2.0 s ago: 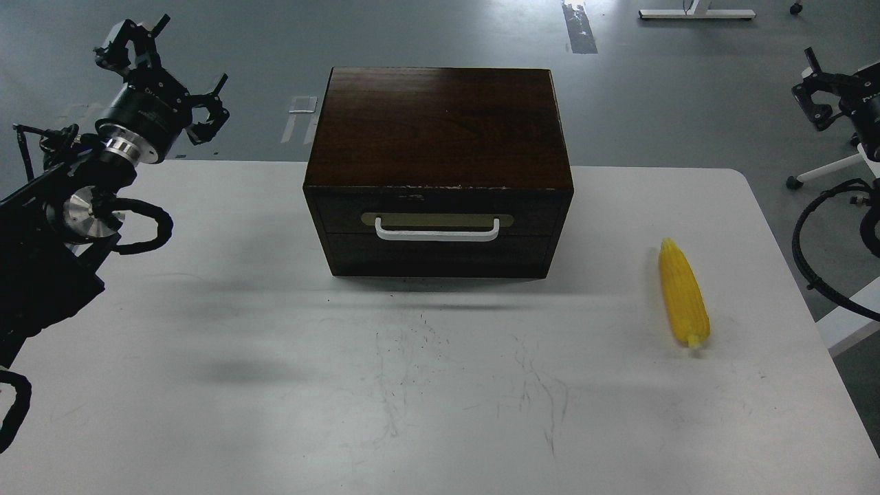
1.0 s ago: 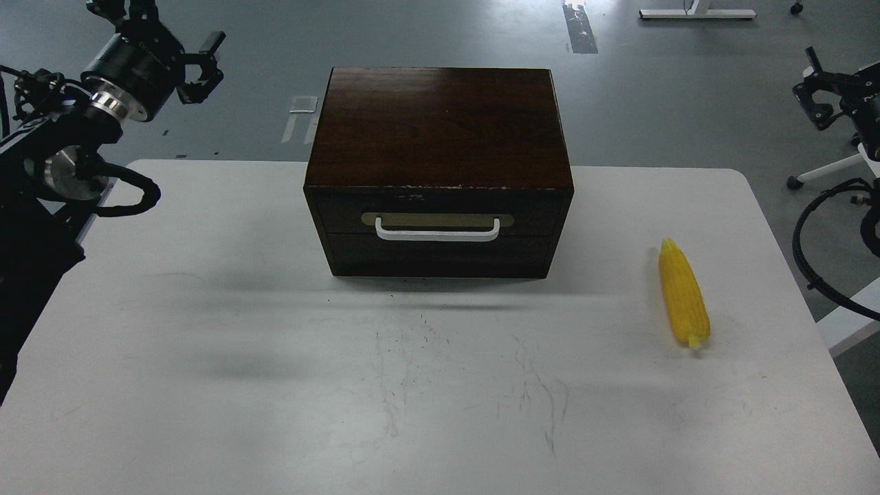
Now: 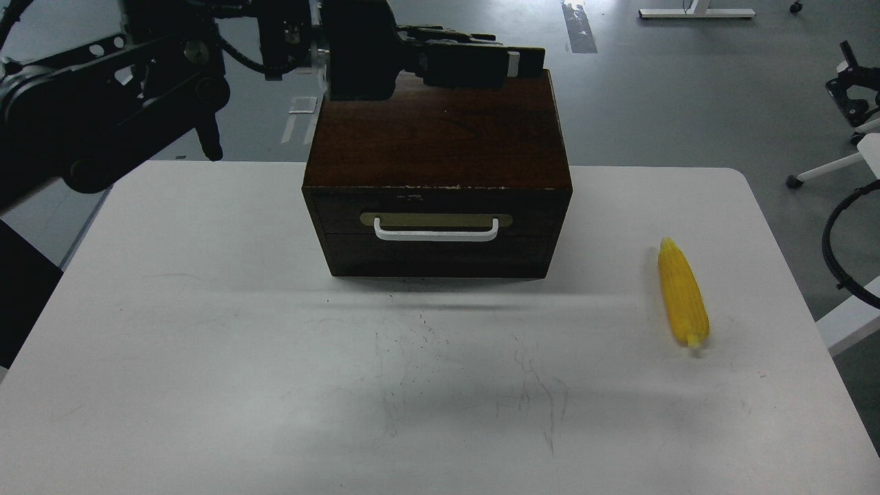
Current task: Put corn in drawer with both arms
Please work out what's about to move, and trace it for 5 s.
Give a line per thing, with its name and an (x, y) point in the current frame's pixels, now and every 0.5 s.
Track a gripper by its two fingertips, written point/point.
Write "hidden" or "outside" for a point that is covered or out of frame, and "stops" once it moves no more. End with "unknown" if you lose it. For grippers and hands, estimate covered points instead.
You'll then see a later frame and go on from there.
dark wooden drawer with white handle: (437, 220) (437, 220) (437, 220) (437, 220) (437, 220) (437, 220) (437, 230) (437, 236) (437, 237) (437, 240) (437, 246)
robot's left gripper: (546, 45)/(502, 32) (495, 264)/(479, 208) (467, 277)/(461, 228) (449, 262)/(443, 219) (431, 256)/(424, 215) (427, 257)/(423, 230) (419, 274)/(416, 246) (412, 284)/(409, 256) (414, 289)/(411, 261) (416, 302)/(415, 274) (418, 319)/(417, 288)
robot's right gripper: outside/(861, 30) outside/(859, 35) outside/(862, 44) outside/(864, 45) outside/(865, 44) outside/(871, 46) outside/(873, 47) outside/(872, 49) outside stops

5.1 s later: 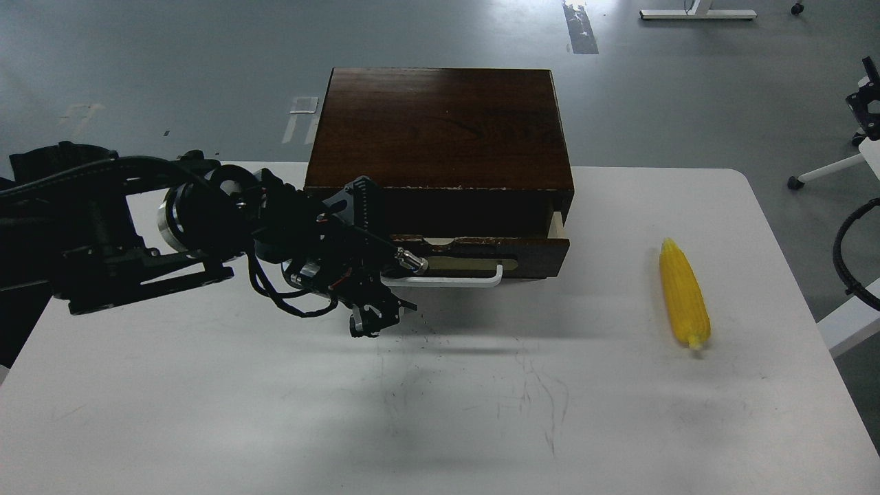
robot's left gripper: (417, 322)/(416, 285) (412, 327)/(408, 273) (417, 326)/(414, 283) (421, 320)/(419, 293) (421, 316)/(419, 289) (416, 303)/(414, 281) (408, 293)/(405, 270) (406, 290)/(404, 267) (430, 261)/(422, 212) (389, 24)/(366, 57) outside
robot's right gripper: outside outside outside outside outside outside outside outside outside outside (819, 31)/(815, 93)

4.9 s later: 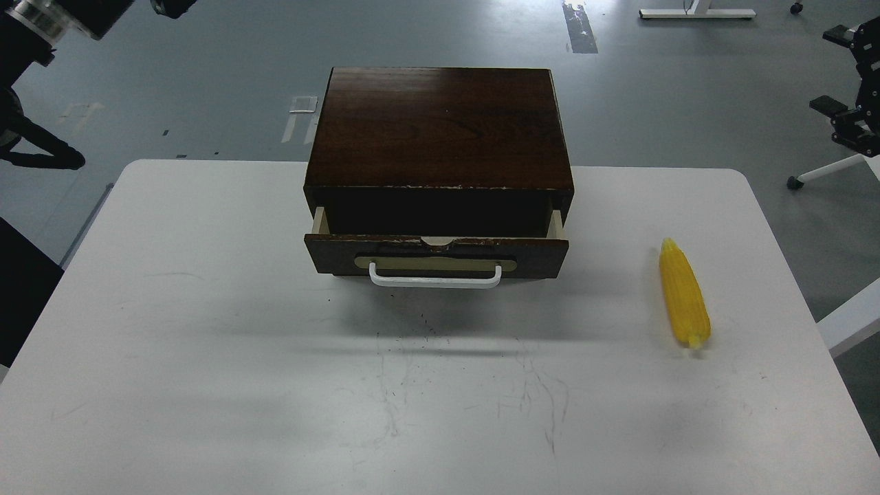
yellow corn cob: (683, 293) (683, 293) (683, 293) (684, 277) (686, 262) (675, 194) (568, 174) (461, 154) (446, 184) (439, 197) hidden
robot's right gripper: (837, 22)/(823, 87) (680, 152)/(712, 185) (683, 231)/(727, 245) (662, 253)/(705, 262) (659, 274)/(662, 274) (682, 137)/(682, 137) (535, 36)/(535, 36) (431, 130)/(431, 130) (433, 189)/(434, 184) (422, 213)/(431, 171) (424, 220)/(439, 161)

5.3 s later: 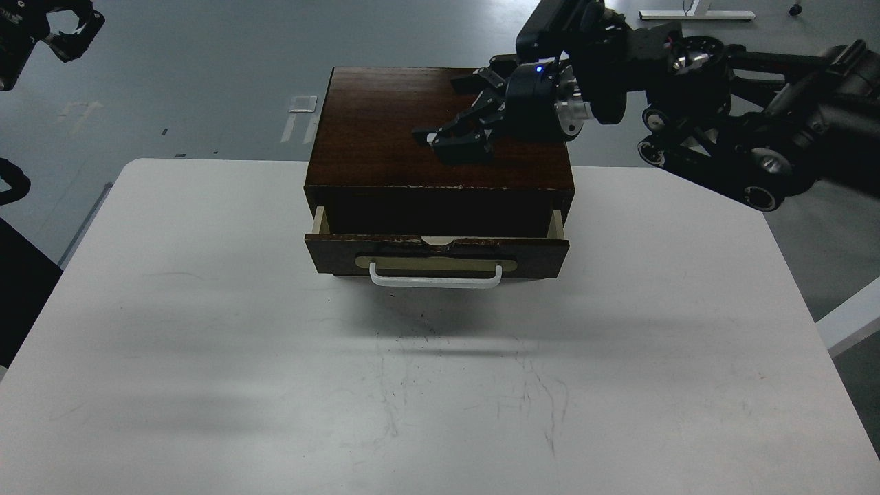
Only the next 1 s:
robot's right gripper: (419, 115)/(458, 70) outside outside

